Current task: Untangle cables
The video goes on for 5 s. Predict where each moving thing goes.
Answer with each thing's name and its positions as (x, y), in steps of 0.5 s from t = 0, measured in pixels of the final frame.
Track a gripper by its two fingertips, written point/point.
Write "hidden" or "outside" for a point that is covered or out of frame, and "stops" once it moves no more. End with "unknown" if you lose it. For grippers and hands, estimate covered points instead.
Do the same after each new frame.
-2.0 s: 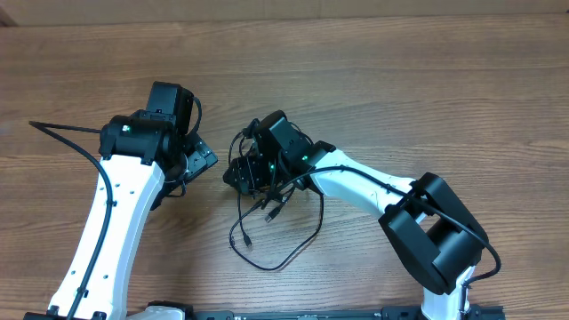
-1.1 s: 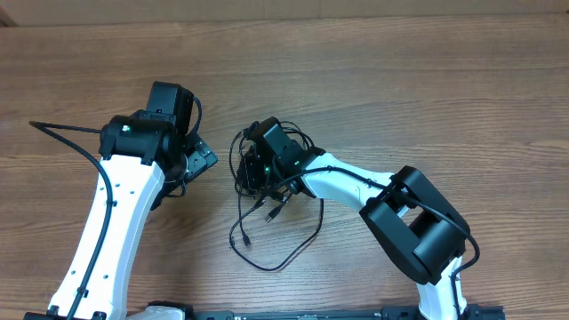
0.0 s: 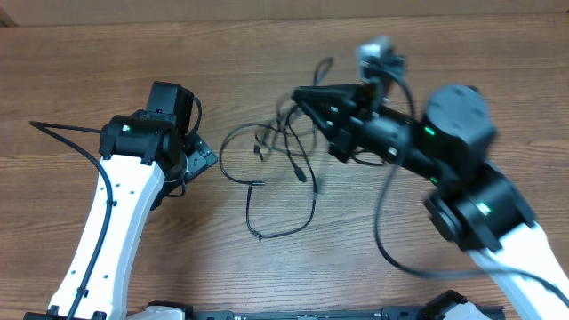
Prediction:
long black frayed USB cable: (285, 182) (300, 183) (313, 184) (325, 185) (333, 187) (334, 187) (334, 187) (334, 187) (334, 186) (331, 184) (315, 175)
black cable with silver plugs: (279, 127) (306, 137) (328, 143) (343, 153) (350, 164) (353, 164) (355, 164) (355, 164) (354, 164) (350, 161) (324, 140)
thin black cable: (292, 140) (324, 141) (345, 137) (370, 141) (391, 149) (393, 148) (393, 148) (393, 148) (392, 147) (388, 143) (348, 117)
robot's right gripper: (302, 92)/(302, 92) (321, 94)/(321, 94) (363, 71)/(363, 71) (429, 92)/(429, 92) (414, 122)/(474, 134) (385, 106)/(440, 115) (386, 102)/(429, 116) (375, 103)/(413, 116) (373, 115)/(398, 124) (381, 120)/(381, 120) (334, 91)/(334, 91)

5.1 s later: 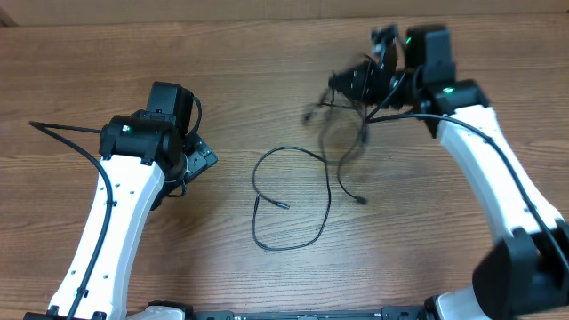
long black frayed USB cable: (313, 174) (286, 160) (310, 178) (324, 189) (323, 191) (321, 192) (322, 194) (324, 198) (323, 198) (311, 193) (308, 191)
black cable with silver plugs: (320, 137) (288, 119) (297, 134) (303, 144) (299, 150) (293, 158) (292, 160) (293, 163) (289, 169) (260, 180) (251, 183)
thin black cable: (342, 114) (311, 118) (330, 134) (340, 144) (338, 146) (333, 149) (331, 151) (328, 158) (325, 158) (310, 157) (306, 156)
robot's left gripper: (160, 193)/(200, 163) (160, 193)/(199, 163) (160, 193)/(200, 163) (160, 180)/(199, 150) (236, 149)/(275, 145) (261, 141)/(299, 151) (280, 150)/(281, 150) (280, 160)/(280, 160) (258, 139)/(293, 160) (262, 137)/(294, 158) (228, 143)/(270, 156)
robot's right gripper: (331, 78)/(331, 78) (343, 41)/(343, 41) (346, 51)/(346, 51) (349, 66)/(349, 66) (347, 69)/(347, 69) (323, 90)/(323, 90) (320, 95)/(320, 95) (319, 93)/(319, 93) (319, 95)/(320, 94) (320, 98)/(320, 97) (325, 96)/(340, 90)

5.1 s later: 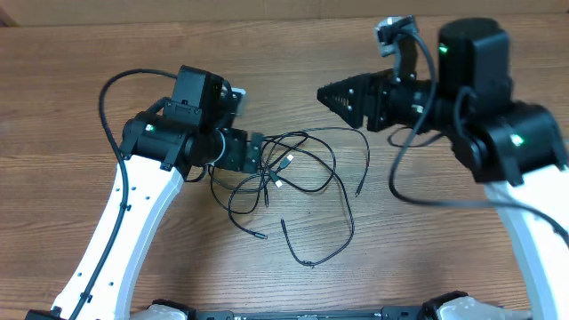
robot's left gripper: (212, 146)/(258, 153) (173, 152)/(221, 141) (161, 155)/(207, 139) stops
robot's right gripper: (320, 94)/(339, 89) (287, 102)/(316, 105) (242, 115)/(276, 117) (224, 129)/(259, 138) (230, 128)/(265, 138) (228, 124)/(263, 136) (232, 128)/(267, 140) (240, 129)/(273, 141) (243, 129)/(271, 139) (246, 127)/(274, 137) (255, 134)/(271, 139)

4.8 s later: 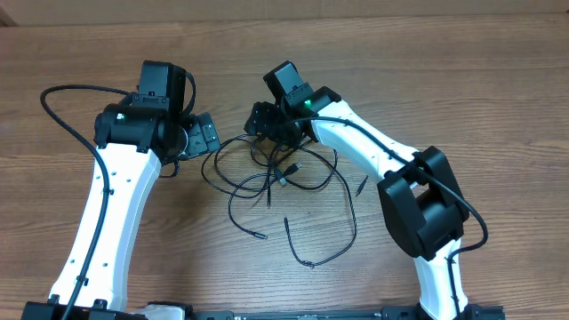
long black frayed USB cable: (310, 193) (312, 194) (306, 185) (300, 177) (302, 175) (316, 183) (318, 195) (318, 195) (315, 198) (303, 208) (299, 216)
black cable with silver plugs: (248, 177) (250, 177) (257, 153) (265, 128) (280, 116) (305, 121) (302, 128) (301, 131) (292, 138) (280, 151) (278, 159)
thin black cable: (306, 157) (306, 156) (290, 149) (275, 142) (273, 141) (289, 148) (288, 156) (288, 157) (287, 159) (289, 161) (289, 165)
robot's left gripper: (162, 155)/(208, 139) (162, 155)/(208, 139) (162, 155)/(208, 139) (162, 155)/(208, 139) (162, 155)/(208, 139) (162, 155)/(208, 139) (161, 155)/(208, 139) (192, 146)/(234, 128) (250, 135)/(286, 136) (251, 148)/(289, 159) (214, 167)/(257, 176)
robot's right gripper: (250, 127)/(274, 135) (262, 138)/(265, 139) (256, 144)/(256, 144) (249, 91)/(249, 91) (299, 69)/(299, 69) (323, 79)/(323, 79) (315, 89)/(315, 89) (317, 95)/(317, 95) (294, 114)/(294, 114) (280, 121)/(280, 121) (283, 122)/(283, 121)

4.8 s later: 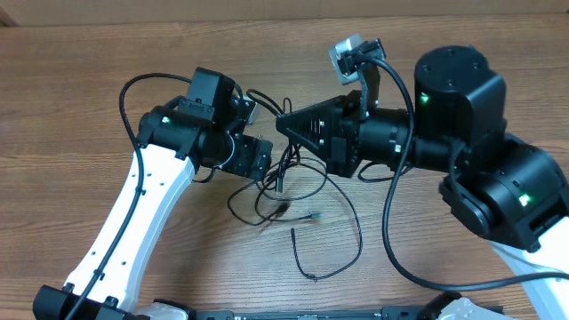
long black frayed USB cable: (299, 215) (300, 218) (286, 217) (297, 216) (298, 219) (290, 222) (282, 224) (276, 224) (276, 219) stops
black cable with silver plugs: (278, 159) (278, 158) (277, 151) (285, 156) (290, 158) (291, 140) (291, 123) (311, 98) (388, 71) (369, 79) (394, 79)
thin black cable: (289, 165) (289, 164) (289, 165) (290, 166) (289, 169) (288, 169) (286, 170) (287, 170) (295, 175) stops
robot's left gripper: (225, 154)/(268, 164) (225, 175)/(266, 183) (207, 149)/(247, 146) (234, 140)/(266, 142) (264, 155)/(295, 171) (223, 180)/(263, 192) (189, 192)/(233, 192) (172, 194)/(216, 186) (181, 190)/(224, 181) (185, 186)/(227, 176) (185, 186)/(227, 176)
robot's right gripper: (282, 122)/(282, 122) (285, 118)/(285, 118) (291, 119)/(291, 119) (293, 116)/(293, 116) (293, 118)/(293, 118) (294, 118)/(294, 118) (295, 111)/(295, 111) (365, 46)/(365, 46) outside (425, 5)/(425, 5) (426, 6)/(426, 6)

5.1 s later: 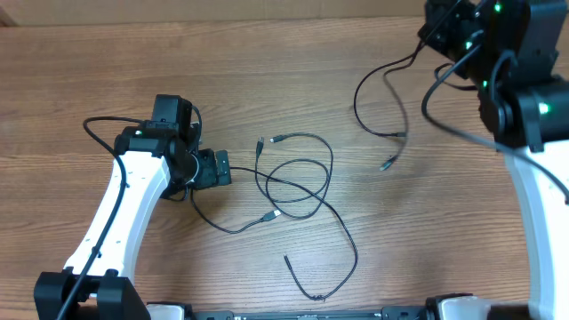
black cable with silver plugs: (402, 78) (406, 81) (364, 76) (396, 38) (476, 50) (503, 58) (509, 44) stops
robot's right gripper: (435, 7)/(435, 7) outside (376, 0)/(376, 0) outside outside outside outside outside (395, 63)/(430, 79) (326, 143)/(368, 137) (301, 191)/(328, 169)

